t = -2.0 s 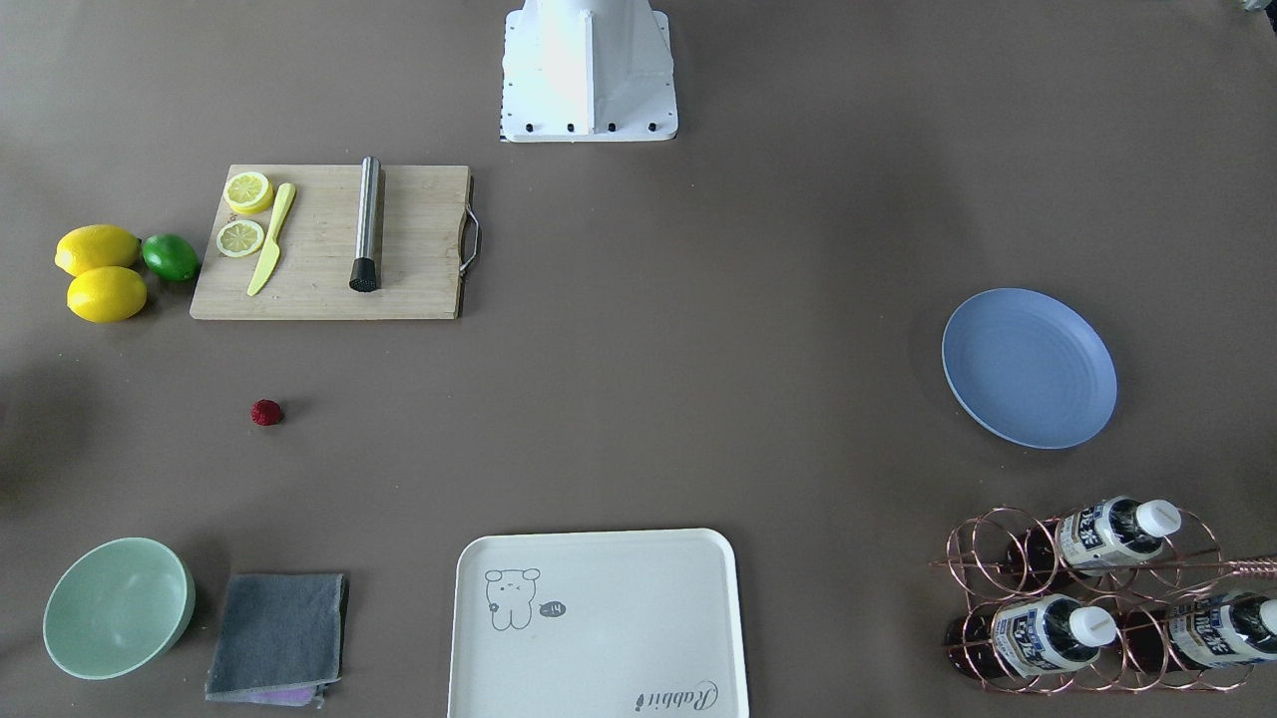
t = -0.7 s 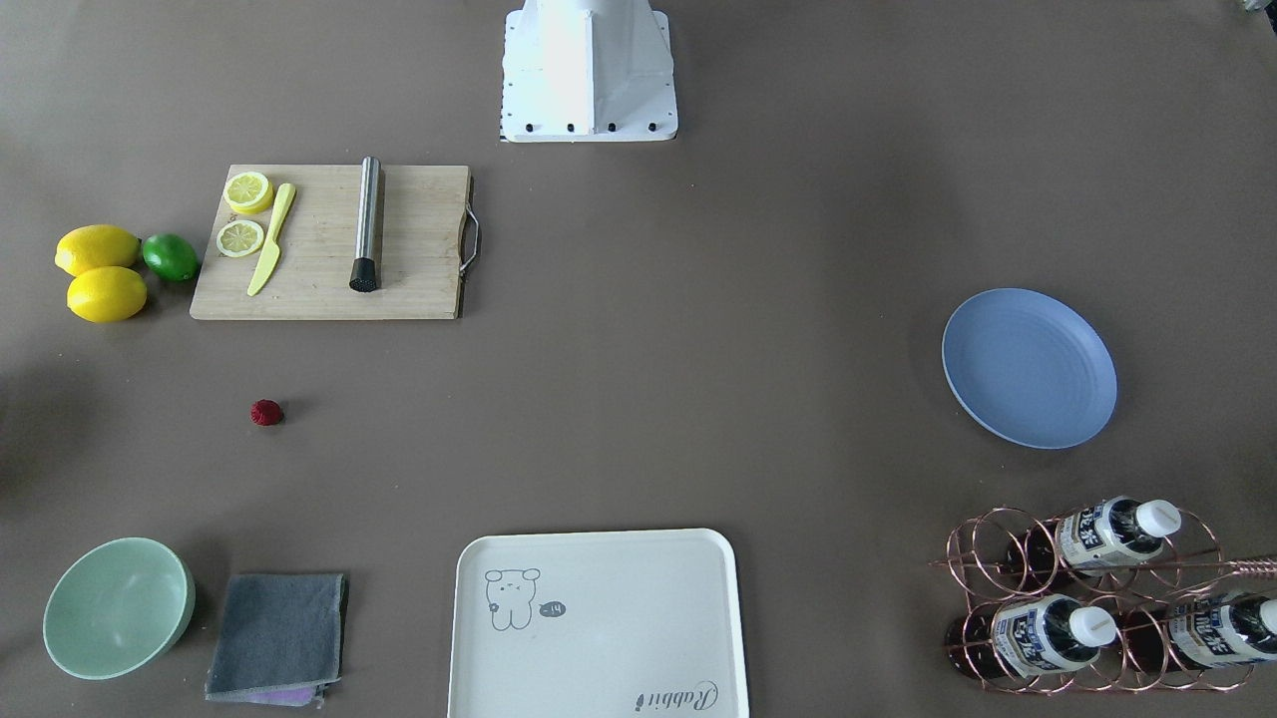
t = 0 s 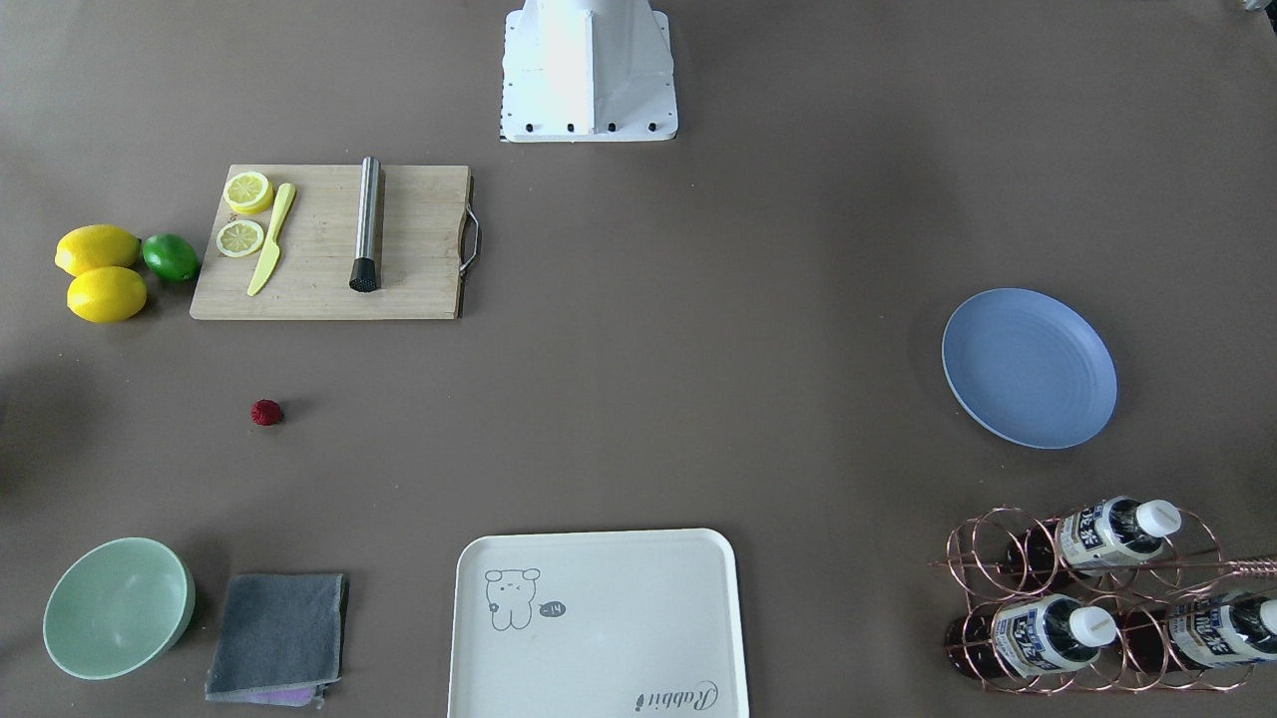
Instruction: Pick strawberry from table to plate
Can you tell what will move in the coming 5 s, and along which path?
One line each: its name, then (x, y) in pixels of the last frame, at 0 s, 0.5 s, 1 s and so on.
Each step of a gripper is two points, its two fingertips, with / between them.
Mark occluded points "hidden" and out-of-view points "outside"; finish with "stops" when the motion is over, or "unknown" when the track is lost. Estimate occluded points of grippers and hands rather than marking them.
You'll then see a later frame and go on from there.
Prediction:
robot's left gripper: outside outside outside outside outside/(1267, 224) (1223, 309)/(1155, 300) (1173, 363)/(1113, 355) (1142, 370)/(1092, 363) (1127, 372)/(1090, 369) (1121, 372)/(1097, 370) (1115, 371)/(1092, 369)
robot's right gripper: outside outside outside outside outside outside outside outside outside outside (5, 312)/outside

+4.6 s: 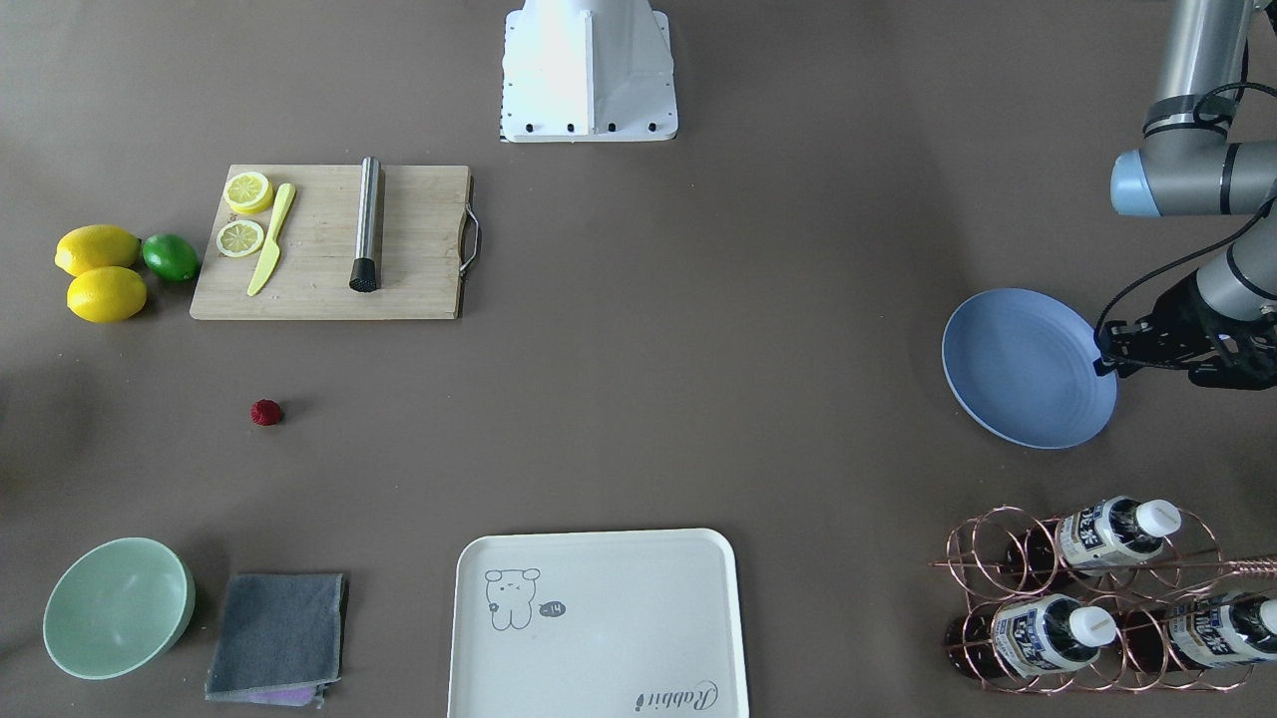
blue plate: (1030, 367) (1019, 367) (1009, 367) (967, 368) (850, 371) (733, 374) (681, 364) (641, 352) (607, 342) stops
red strawberry: (267, 413) (267, 413) (267, 413) (267, 413) (267, 413) (267, 413) (267, 413) (267, 413) (268, 413) (276, 413) (374, 389)
robot's left gripper: (1119, 372)/(1098, 370) (1113, 371)/(1092, 369) (1105, 370)/(1099, 370) (1070, 360)/(1067, 360) (978, 361)/(976, 361) (821, 353)/(819, 353) (739, 337)/(736, 337) (698, 322)/(695, 322) (690, 320)/(688, 320) (706, 312)/(669, 314) (775, 308)/(717, 310)
robot's right gripper: outside (8, 312)/outside (25, 313)/outside (65, 336)/outside (150, 389)/(70, 408) (243, 405)/(166, 421) (292, 400)/(217, 416) (299, 404)/(232, 418) (298, 412)/(250, 422) (289, 417)/(264, 423) (355, 411)/(329, 416)

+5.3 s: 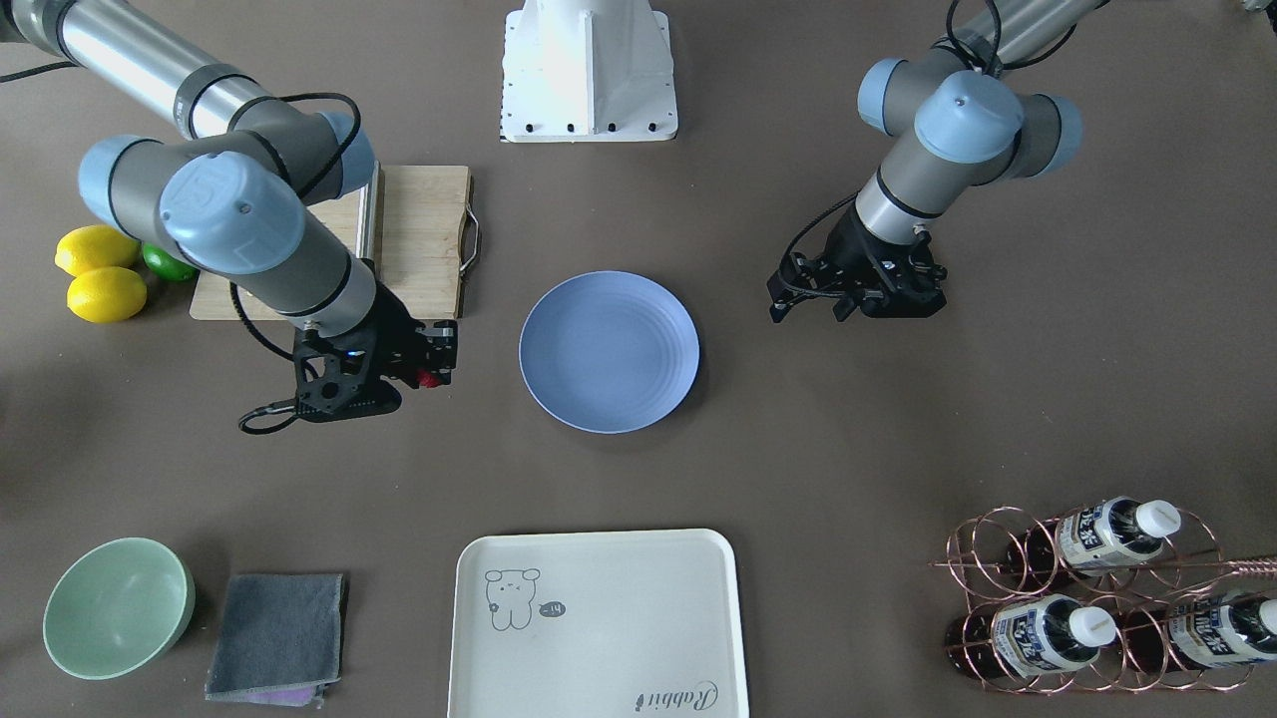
red strawberry: (429, 375) hidden hidden hidden hidden (611, 343) stops
robot's left gripper: (836, 317)/(777, 317) (959, 332)/(897, 327) (1022, 331)/(959, 325) (1028, 331)/(965, 325) (1028, 331)/(965, 325) (1064, 332)/(999, 326) (1208, 325)/(1131, 316) outside/(1216, 297) outside/(1225, 290) outside/(1244, 282) outside
robot's right gripper: (451, 378)/(425, 382) (579, 327)/(554, 330) (626, 330)/(602, 332) (631, 345)/(608, 346) (628, 350)/(597, 352) (609, 358)/(536, 362) (335, 403)/(249, 421) outside outside outside outside

